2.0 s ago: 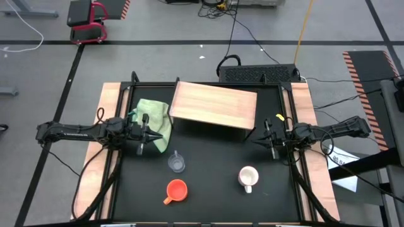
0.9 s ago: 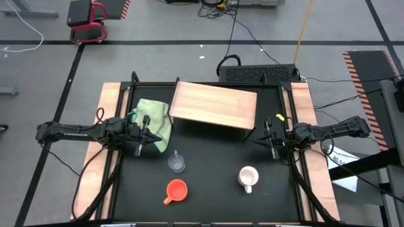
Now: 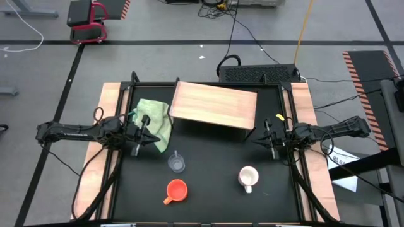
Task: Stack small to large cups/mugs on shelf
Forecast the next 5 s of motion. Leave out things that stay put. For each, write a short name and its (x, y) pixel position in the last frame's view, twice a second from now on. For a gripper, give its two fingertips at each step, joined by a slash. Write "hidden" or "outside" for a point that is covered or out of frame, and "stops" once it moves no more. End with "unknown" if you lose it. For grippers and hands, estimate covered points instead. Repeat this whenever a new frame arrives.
left gripper: (160, 139)/(160, 141) (160, 139)/(159, 141) (158, 140)/(158, 142) (159, 139)/(159, 141) (163, 140)/(163, 142) (171, 148)/(170, 150) (179, 155)/(178, 157) (180, 156)/(177, 158) (180, 153)/(170, 158) stops

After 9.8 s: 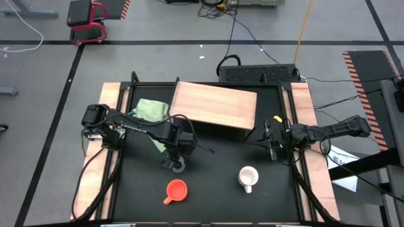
left gripper: (181, 157)/(170, 161) (180, 156)/(170, 160) (180, 156)/(170, 160) (180, 156)/(170, 160) (179, 157)/(171, 160) (179, 157)/(172, 159) (178, 157)/(173, 159) (177, 157)/(174, 158) (177, 157)/(174, 158) (177, 155)/(174, 156) (173, 150)/(170, 151)

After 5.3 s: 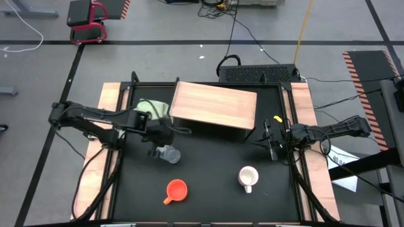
clear plastic mug: (169, 153) (165, 152) (168, 148) (175, 141) (179, 128) (180, 118) (181, 110) (181, 102) (184, 100) (187, 97) (189, 96)
left gripper: (167, 146)/(165, 148) (162, 144)/(161, 146) (165, 139)/(163, 141) (171, 133)/(171, 134) (173, 119)/(173, 121) (174, 108)/(174, 110) (178, 101)/(176, 103) (179, 94)/(177, 95) (179, 92)/(178, 94) stops

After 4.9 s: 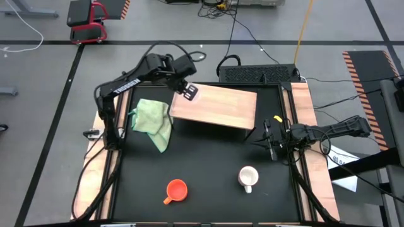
clear plastic mug: (189, 95) (189, 99) (191, 105) stops
left gripper: (181, 90)/(179, 91) (181, 95)/(180, 97) (181, 102)/(180, 103) (181, 104)/(180, 106) (181, 104)/(179, 108) (182, 102)/(178, 110) (182, 99)/(177, 108) (179, 93)/(172, 101) (170, 94)/(162, 102) (160, 100)/(150, 109) (148, 96)/(138, 105)

